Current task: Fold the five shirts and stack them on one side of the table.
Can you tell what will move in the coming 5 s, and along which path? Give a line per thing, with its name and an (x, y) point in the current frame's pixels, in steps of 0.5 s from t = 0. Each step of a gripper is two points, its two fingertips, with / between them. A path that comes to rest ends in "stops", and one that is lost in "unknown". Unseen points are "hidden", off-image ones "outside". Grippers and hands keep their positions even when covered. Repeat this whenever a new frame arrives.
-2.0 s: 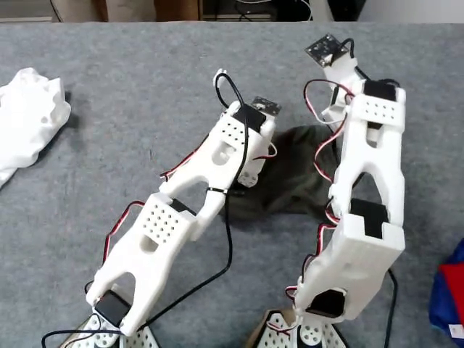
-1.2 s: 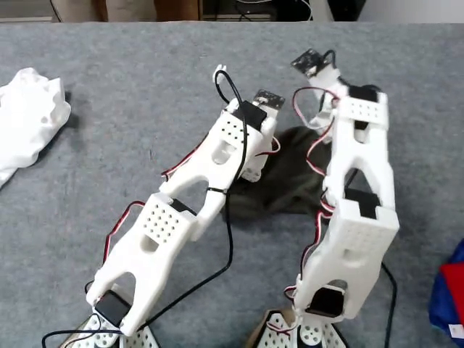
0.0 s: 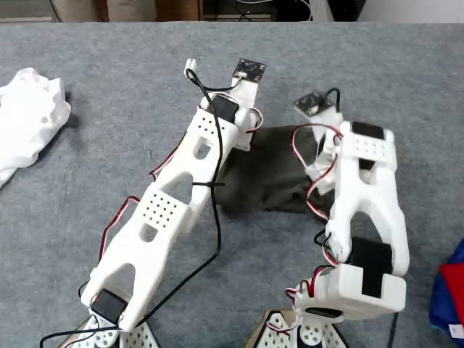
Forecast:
dark olive shirt: (277, 170) (275, 166) (274, 165) (274, 167) (275, 169) (271, 169) stops
left gripper: (239, 152)/(231, 151) (229, 145)/(222, 144) (223, 143)/(216, 141) (229, 165)/(222, 163) (235, 188)/(228, 186) (233, 174)/(226, 173) (231, 157)/(223, 155) (221, 159)/(212, 158) stops
right gripper: (318, 189)/(326, 187) (326, 197)/(334, 196) (325, 186)/(332, 185) (320, 193)/(327, 192) (316, 199)/(323, 199) (319, 186)/(327, 187) (324, 172)/(332, 173) (308, 194)/(315, 210) (292, 178)/(306, 204) (288, 178)/(302, 203) (293, 183)/(300, 195)

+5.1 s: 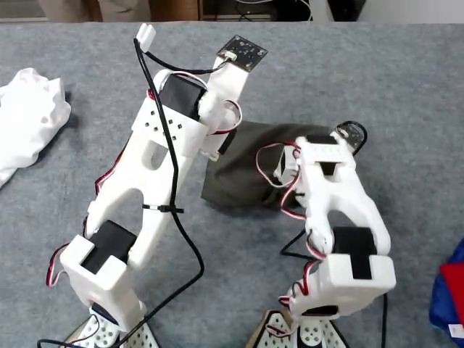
dark olive shirt: (268, 168) (307, 173) (420, 198) (459, 244) (463, 272) (463, 281) stops
white printed shirt: (25, 122) (25, 122) (25, 122) (25, 122) (25, 122) (25, 122) (25, 122) (25, 122) (25, 122) (38, 127) (60, 135)
left gripper: (218, 160)/(210, 159) (202, 152)/(193, 151) (202, 152)/(193, 151) (202, 152)/(194, 151) (202, 152)/(194, 151) (202, 151)/(193, 150) (191, 144)/(181, 142) (82, 130)/(71, 134) (7, 145)/(1, 142) (26, 155)/(21, 149) (64, 149)/(57, 147)
right gripper: (294, 184)/(300, 194) (348, 168)/(354, 178) (443, 218)/(445, 227) outside outside outside outside (425, 181)/(434, 202) (363, 157)/(376, 174) (326, 142)/(341, 154) (334, 142)/(349, 154)

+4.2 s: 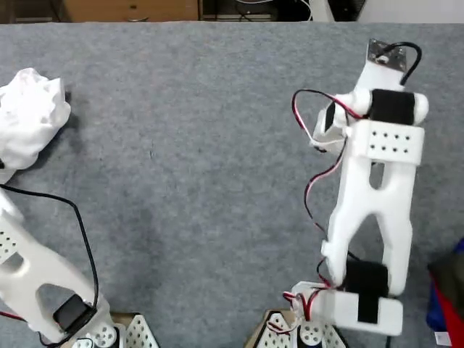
white printed shirt: (25, 122) (47, 130) (69, 138) (91, 146) (119, 180) (130, 205) (134, 216) (134, 216) (135, 215) (157, 202) (179, 202)
left gripper: (4, 159)/(0, 150) (41, 153)/(36, 148) (79, 147)/(71, 146) (116, 141)/(107, 144) (151, 191)/(139, 196) (118, 187)/(95, 217) (79, 195)/(54, 232) (62, 229)/(45, 250) (65, 228)/(48, 249) (80, 220)/(61, 241) (81, 219)/(62, 240)
right gripper: (321, 142)/(337, 154) (329, 142)/(344, 154) (337, 142)/(352, 154) (345, 141)/(359, 154) (361, 167)/(373, 183) (286, 157)/(301, 170) (207, 152)/(226, 160) (154, 166)/(176, 171) (169, 140)/(177, 141) (241, 126)/(249, 128) (245, 140)/(255, 143)

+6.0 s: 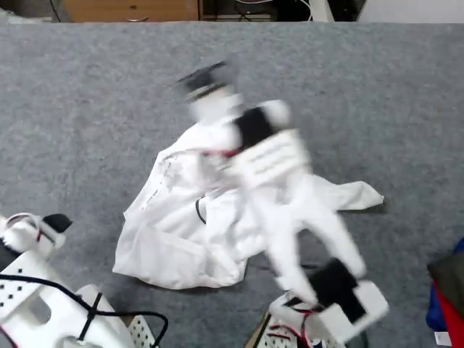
white printed shirt: (222, 208) (222, 208) (222, 208) (222, 208) (244, 190) (265, 172) (281, 162) (286, 163) (289, 164) (289, 164) (290, 156)
left gripper: (73, 221)/(54, 242) (37, 230)/(23, 252) (69, 211)/(54, 233) (59, 225)/(44, 246) (60, 227)/(45, 247) (60, 228)/(45, 248) (61, 228)/(45, 248) (61, 228)/(45, 248) (61, 228)/(45, 248) (61, 228)/(45, 248) (65, 227)/(48, 247)
right gripper: (209, 178)/(226, 183) (157, 183)/(173, 191) (215, 136)/(232, 144) (152, 194)/(169, 199) (213, 164)/(227, 168) (275, 134)/(284, 137) (301, 115)/(310, 119) (274, 111)/(287, 118) (261, 114)/(275, 122) (269, 120)/(278, 125) (278, 99)/(285, 103)

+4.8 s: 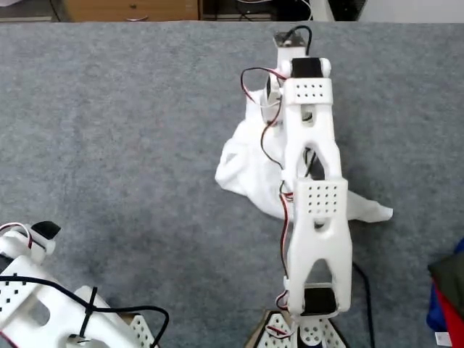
white printed shirt: (289, 163) (293, 146) (313, 133) (310, 136) (315, 137) (326, 144) (325, 157) stops
left gripper: (61, 228)/(45, 248) (71, 224)/(54, 244) (162, 187)/(134, 215) (137, 181)/(120, 209) (151, 178)/(132, 209) (224, 177)/(194, 208) (267, 189)/(239, 210) (274, 192)/(246, 211) (272, 199)/(254, 213) (270, 200)/(262, 205) (267, 194)/(260, 198)
right gripper: (270, 117)/(278, 121) (289, 72)/(296, 75) (333, 53)/(340, 57) (320, 64)/(327, 67) (335, 62)/(342, 67) (361, 72)/(368, 77) (349, 92)/(356, 96) stops

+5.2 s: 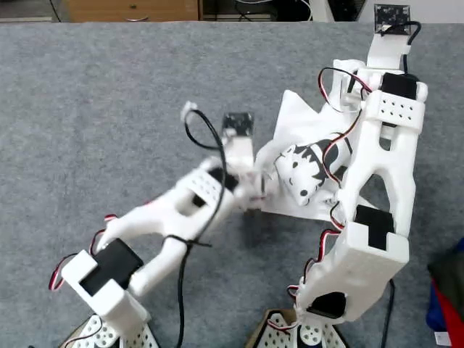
white printed shirt: (325, 157) (308, 138) (289, 98) (273, 130) (258, 163) (248, 180) (245, 174) (252, 168) (254, 167) (256, 166) (257, 165)
left gripper: (265, 192)/(259, 196) (230, 130)/(224, 135) (154, 74)/(149, 83) (145, 104)/(139, 111) (136, 133)/(130, 140) (133, 141)/(127, 145) (141, 117)/(133, 117) (161, 109)/(154, 110) (160, 105)/(154, 108) (160, 102)/(153, 106) (160, 99)/(153, 104)
right gripper: (347, 91)/(355, 94) (352, 70)/(360, 73) (402, 18)/(417, 23) (368, 45)/(381, 49) (334, 73)/(345, 75) (306, 84)/(316, 85) (289, 70)/(297, 72) (299, 65)/(306, 68) (294, 71)/(304, 74) (290, 76)/(303, 81) (286, 82)/(301, 87)

